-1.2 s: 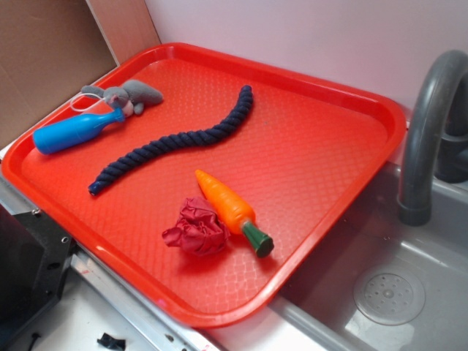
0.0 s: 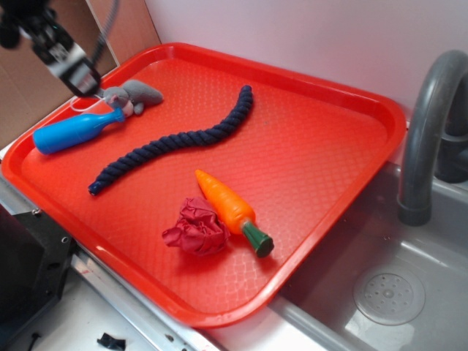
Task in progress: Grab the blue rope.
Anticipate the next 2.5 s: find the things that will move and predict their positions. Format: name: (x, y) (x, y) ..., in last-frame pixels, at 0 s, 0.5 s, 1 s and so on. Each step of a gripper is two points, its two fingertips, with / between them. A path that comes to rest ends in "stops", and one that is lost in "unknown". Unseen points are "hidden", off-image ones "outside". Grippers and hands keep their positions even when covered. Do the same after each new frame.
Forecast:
dark blue rope: (181, 140) (181, 141) (181, 142) (181, 144) (170, 142) (135, 98)
black robot gripper: (92, 93)/(72, 50) (148, 126)/(134, 78) (169, 147)/(162, 103) (189, 168)/(191, 129) (179, 165)/(181, 137) (159, 114)/(157, 93)

